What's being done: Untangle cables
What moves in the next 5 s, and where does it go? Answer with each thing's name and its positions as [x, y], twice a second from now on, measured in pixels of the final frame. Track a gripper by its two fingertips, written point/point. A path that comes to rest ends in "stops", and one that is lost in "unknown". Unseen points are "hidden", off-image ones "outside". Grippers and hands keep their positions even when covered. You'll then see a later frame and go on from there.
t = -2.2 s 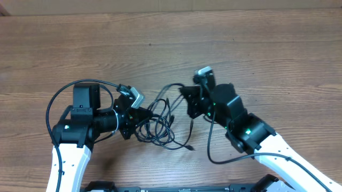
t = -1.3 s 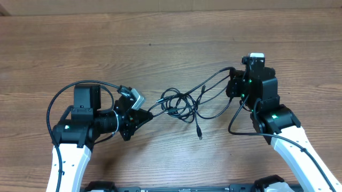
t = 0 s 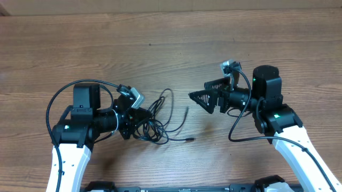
robot's left gripper: [150, 114]/[150, 114] [150, 112]/[150, 112] [147, 109]/[154, 116] [148, 123]/[154, 126] [144, 128]/[150, 131] [141, 123]/[156, 130] [128, 122]/[148, 129] [124, 132]/[145, 136] [118, 130]/[141, 133] [120, 130]/[143, 133] [127, 132]/[145, 136]
robot's right gripper: [191, 95]/[204, 85] [190, 107]/[202, 100] [180, 114]/[194, 107] [180, 113]/[195, 107] [181, 112]/[196, 106] [181, 111]/[196, 104] [181, 110]/[197, 103] stops

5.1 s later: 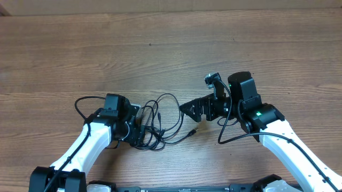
tangled black cables: [156, 129] [155, 129] [153, 127] [155, 90] [163, 86] [167, 88] [167, 89] [167, 90] [168, 92] [169, 93] [169, 95]
robot's left gripper: [128, 133]/[144, 136] [131, 132]/[139, 134] [136, 130]/[136, 130] [133, 88]/[133, 88] [140, 83]/[141, 83] [146, 86]/[146, 86] [146, 88]/[146, 88] [146, 90]/[146, 90] [146, 89]/[146, 90] [146, 89]/[146, 89] [151, 89]/[151, 89]
robot's right gripper: [181, 108]/[198, 101] [181, 108]/[198, 101] [181, 108]/[198, 101] [181, 108]/[197, 101] [178, 102]/[192, 95] [174, 96]/[182, 87] [178, 89]/[181, 85] [193, 77]/[196, 72] [190, 82]/[200, 74] [199, 75]/[218, 70] [196, 79]/[203, 74]

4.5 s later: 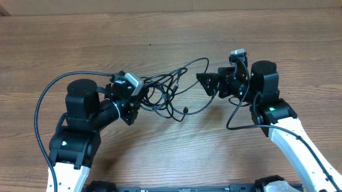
tangled black cables: [169, 93] [169, 95] [169, 98] [164, 98] [154, 101] [153, 99] [162, 97] [170, 100] [174, 102] [175, 104] [175, 107]
robot's left gripper: [146, 89]/[146, 89] [151, 89]/[151, 89] [150, 97]/[151, 97] [138, 102]/[138, 102] [129, 102]/[129, 102] [129, 97]/[129, 97] [142, 92]/[142, 92] [151, 95]/[151, 95] [157, 98]/[157, 98] stops
robot's right gripper: [199, 75]/[218, 70] [196, 79]/[203, 74] [202, 72]/[209, 70] [213, 67]/[221, 65] [219, 65]/[227, 64] [210, 71]/[231, 68] [196, 91]/[204, 78] [189, 108]/[189, 93] [181, 107]/[183, 92] [180, 99]/[183, 83] [181, 91]/[181, 91]

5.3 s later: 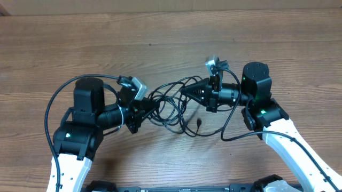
tangled black cables: [175, 109] [176, 114] [180, 112] [184, 109] [185, 108] [176, 115] [171, 106] [167, 96] [168, 92] stops
robot's left gripper: [158, 104]/[158, 104] [159, 113]/[160, 113] [161, 117]/[161, 117] [161, 119]/[161, 119] [161, 120]/[162, 120] [162, 118]/[162, 118] [160, 113]/[160, 113] [153, 92]/[153, 92] [155, 87]/[155, 87] [159, 89]/[159, 89] [159, 89]/[159, 89]
robot's right gripper: [183, 89]/[183, 89] [200, 77]/[200, 77] [217, 66]/[217, 66] [245, 59]/[245, 59] [252, 64]/[261, 67] [240, 72]/[251, 76] [229, 83]/[235, 83] [201, 99]/[207, 95] [190, 95]/[198, 94] [175, 93]/[186, 99] [175, 91]/[186, 97]

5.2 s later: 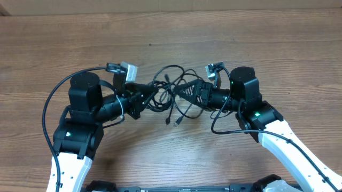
tangled black cables: [169, 92] [168, 90] [168, 90] [167, 90] [167, 89] [170, 91] [170, 92] [173, 94] [172, 95] [173, 96] [175, 97]
robot's left gripper: [156, 88]/[156, 88] [153, 85]/[154, 86] [160, 86]/[161, 86] [157, 86]/[157, 86] [153, 83]/[153, 83] [159, 87]/[159, 87] [161, 89]/[162, 89] [164, 93]/[164, 93] [164, 92]/[164, 92] [173, 92]/[173, 92] [174, 92]/[174, 92]
robot's right gripper: [175, 90]/[186, 96] [177, 86]/[188, 94] [177, 85]/[189, 93] [177, 86]/[188, 94] [177, 85]/[189, 94] [178, 83]/[189, 94] [178, 82]/[189, 92] [178, 78]/[189, 87] [174, 80]/[185, 89] [175, 84]/[180, 88] [176, 85]/[178, 87]

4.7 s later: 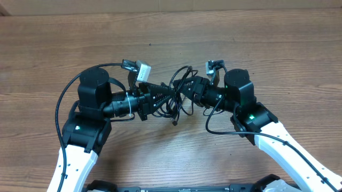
tangled black cables: [175, 97] [175, 98] [177, 101] [181, 106] [186, 110] [188, 110] [186, 108] [182, 100] [178, 91] [174, 85] [172, 81]
robot's left gripper: [173, 92]/[173, 92] [174, 92]/[175, 92] [174, 104]/[174, 104] [174, 114]/[174, 114] [174, 116]/[174, 116] [176, 118]/[176, 118] [176, 117]/[176, 117] [178, 99]/[178, 99] [176, 87]/[176, 87] [166, 74]/[166, 74] [166, 70]/[166, 70]
robot's right gripper: [174, 84]/[180, 88] [177, 86]/[177, 87] [178, 79]/[178, 79] [195, 71]/[195, 71] [213, 73]/[213, 73] [236, 76]/[236, 77] [232, 77]/[240, 88] [224, 81]/[232, 95] [222, 87]/[230, 102] [214, 90]/[221, 101] [196, 87]/[202, 96]

